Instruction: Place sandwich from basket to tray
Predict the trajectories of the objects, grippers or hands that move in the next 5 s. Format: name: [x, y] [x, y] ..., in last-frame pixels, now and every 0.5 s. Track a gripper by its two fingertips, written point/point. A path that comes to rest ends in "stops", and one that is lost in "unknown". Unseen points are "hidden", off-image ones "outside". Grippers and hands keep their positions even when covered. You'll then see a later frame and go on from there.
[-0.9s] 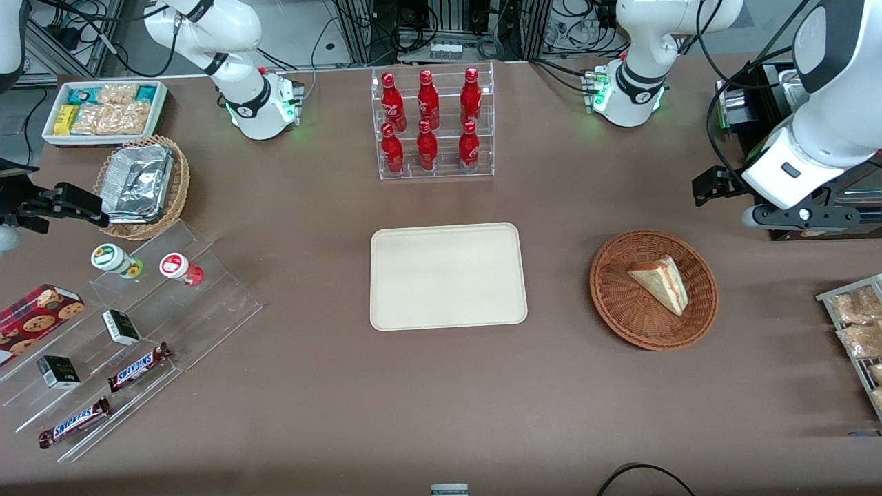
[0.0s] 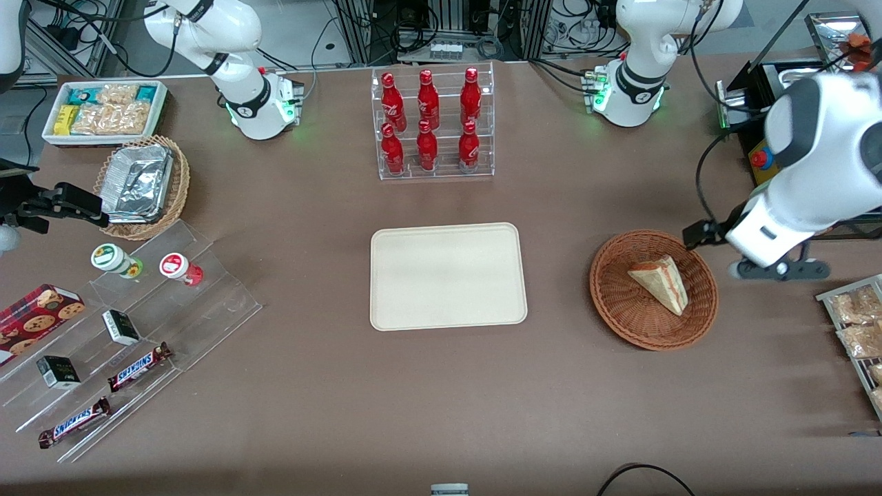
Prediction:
triangular sandwich: [660, 282] [660, 282] [660, 282] [660, 282] [660, 282] [660, 282] [654, 280] [604, 278] [533, 277] [474, 278] [452, 278]
gripper: [690, 246]/[739, 246] [670, 278]/[712, 268] [665, 285]/[700, 265] [656, 283]/[687, 263] [655, 284]/[682, 262] [653, 281]/[675, 262] [656, 272]/[664, 265] [606, 263]/[612, 260] [526, 257]/[533, 256] [471, 260]/[477, 259] [449, 264]/[456, 264]

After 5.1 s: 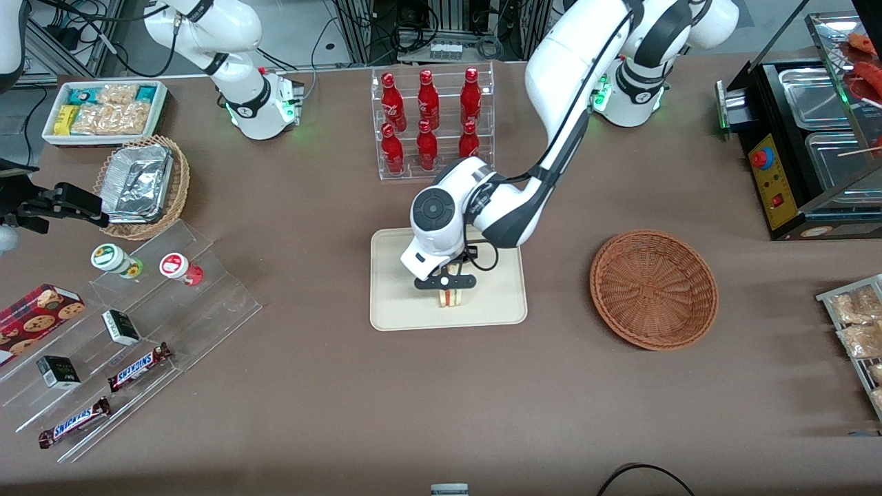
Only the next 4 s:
gripper: [448, 264]/[454, 264] [445, 265]/[451, 265] [433, 266]/[461, 264] [425, 261]/[465, 258] [478, 265]/[523, 264] [577, 265]/[625, 265] [644, 248]/[693, 250] [674, 209]/[723, 209] [696, 196]/[747, 194]

